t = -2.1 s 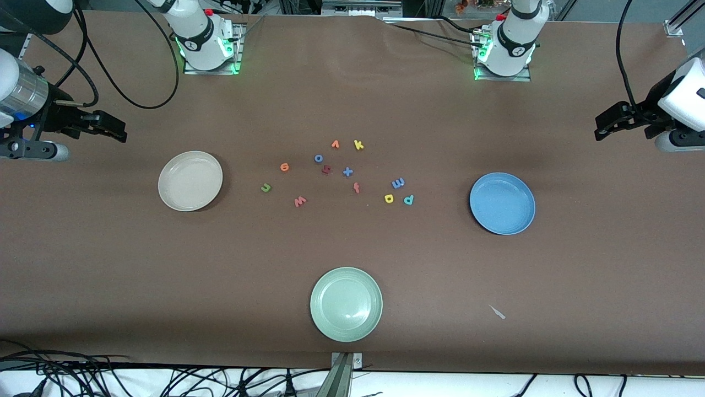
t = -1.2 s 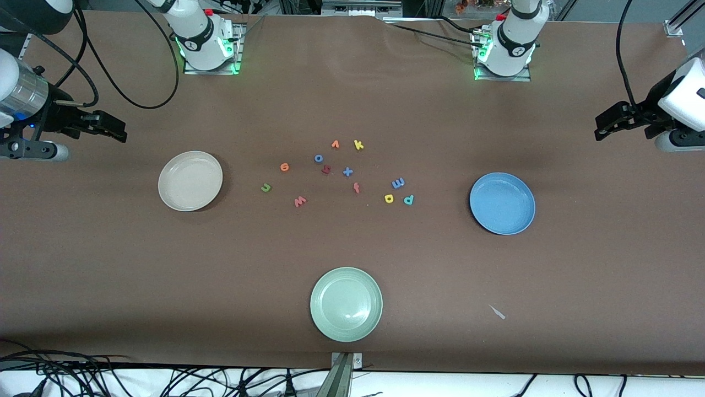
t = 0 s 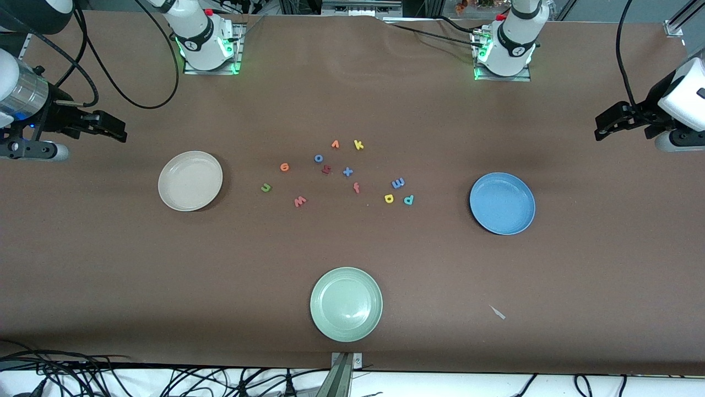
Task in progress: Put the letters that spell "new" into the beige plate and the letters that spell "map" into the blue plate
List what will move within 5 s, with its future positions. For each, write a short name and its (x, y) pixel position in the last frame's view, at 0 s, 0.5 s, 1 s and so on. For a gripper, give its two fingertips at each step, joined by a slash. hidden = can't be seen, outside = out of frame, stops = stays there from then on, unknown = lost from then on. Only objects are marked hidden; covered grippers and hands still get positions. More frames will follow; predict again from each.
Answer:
robot's left gripper: (597, 136)/(644, 134) (597, 136)/(644, 134) (597, 136)/(644, 134) (597, 136)/(644, 134) (597, 136)/(644, 134) (597, 136)/(644, 134) (587, 135)/(633, 134) (536, 132)/(582, 138) (453, 144)/(488, 159) (393, 168)/(426, 173) (374, 189)/(404, 191)
robot's right gripper: (82, 135)/(124, 138) (82, 135)/(124, 138) (82, 135)/(124, 138) (82, 135)/(124, 138) (83, 135)/(125, 138) (83, 135)/(125, 138) (83, 135)/(125, 139) (90, 136)/(132, 139) (152, 151)/(190, 148) (209, 163)/(244, 160) (251, 160)/(281, 158)

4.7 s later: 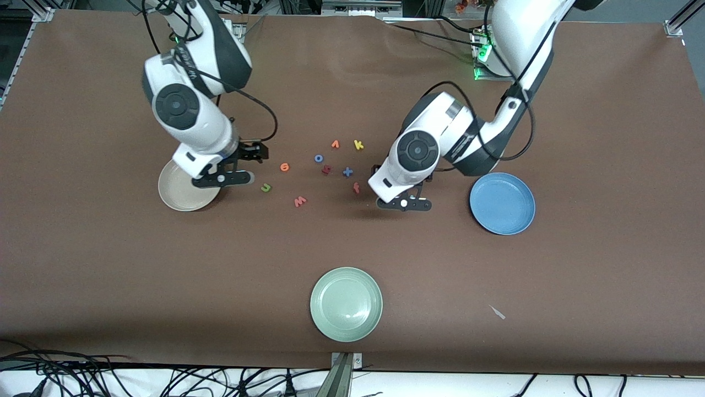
robot's left gripper: (383, 176)/(415, 178) (369, 193)/(398, 195) (373, 193)/(395, 197) (379, 196)/(400, 200) (386, 198)/(394, 200) (393, 199)/(402, 200) (435, 191)/(445, 192) (481, 196)/(491, 199) (489, 199)/(498, 202) (479, 198)/(499, 204) (432, 190)/(461, 201)
robot's right gripper: (225, 162)/(259, 159) (255, 160)/(284, 157) (269, 165)/(296, 160) (272, 167)/(296, 163) (275, 168)/(292, 164) (277, 168)/(287, 167) (268, 171)/(276, 170) (210, 179)/(219, 177) (186, 181)/(196, 179) (191, 178)/(220, 177) (237, 169)/(262, 179)

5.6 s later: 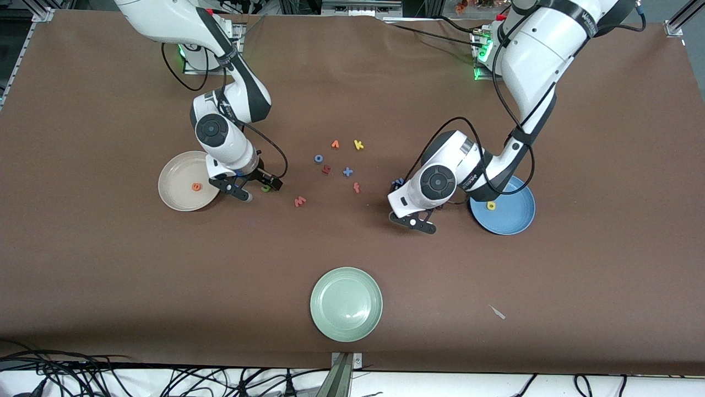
green letter n: (266, 187) (266, 187) (266, 187) hidden hidden hidden hidden hidden hidden hidden (199, 172)
robot's left gripper: (399, 194)/(427, 203) (396, 194)/(423, 203) (405, 198)/(417, 202) (415, 203)/(424, 206) (478, 209)/(487, 213) (509, 204)/(517, 208) (494, 198)/(517, 213) (440, 183)/(468, 196) (395, 177)/(418, 194) (393, 173)/(412, 190) (395, 179)/(406, 189)
robot's right gripper: (252, 174)/(275, 186) (254, 177)/(276, 188) (256, 180)/(275, 190) (259, 184)/(271, 190) (262, 187)/(269, 190) (253, 185)/(260, 188) (207, 174)/(216, 175) (188, 172)/(206, 173) (203, 171)/(231, 179) (255, 182)/(278, 199) (278, 193)/(297, 213)

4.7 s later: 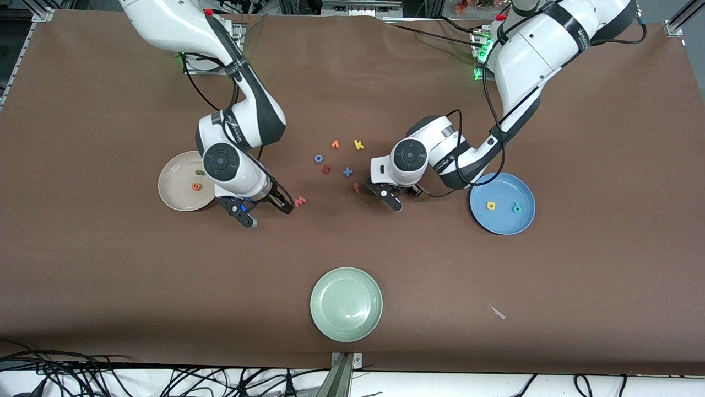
red letter w: (300, 201) (300, 201) (300, 201) (300, 201) hidden hidden hidden hidden (194, 174) stops
robot's left gripper: (392, 174)/(409, 190) (398, 182)/(404, 188) (420, 190)/(426, 196) (491, 202)/(497, 209) (501, 190)/(508, 198) (495, 183)/(516, 206) (514, 167)/(544, 192) (557, 173)/(595, 196) (577, 177)/(622, 191) (576, 161)/(622, 164) (579, 150)/(621, 152)
robot's right gripper: (264, 186)/(285, 205) (285, 194)/(303, 214) (289, 192)/(306, 212) (294, 197)/(302, 207) (295, 198)/(300, 204) (243, 185)/(251, 189) (207, 172)/(215, 174) (183, 170)/(192, 171) (171, 170)/(198, 171) (159, 158)/(193, 158) (147, 149)/(183, 146)

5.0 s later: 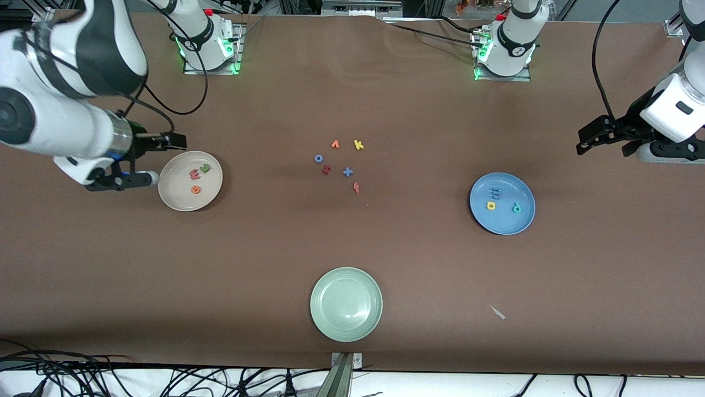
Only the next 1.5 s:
robot's right gripper: (145, 149)/(182, 146) (88, 134)/(128, 133) (89, 135)/(129, 134) (81, 137)/(123, 137)

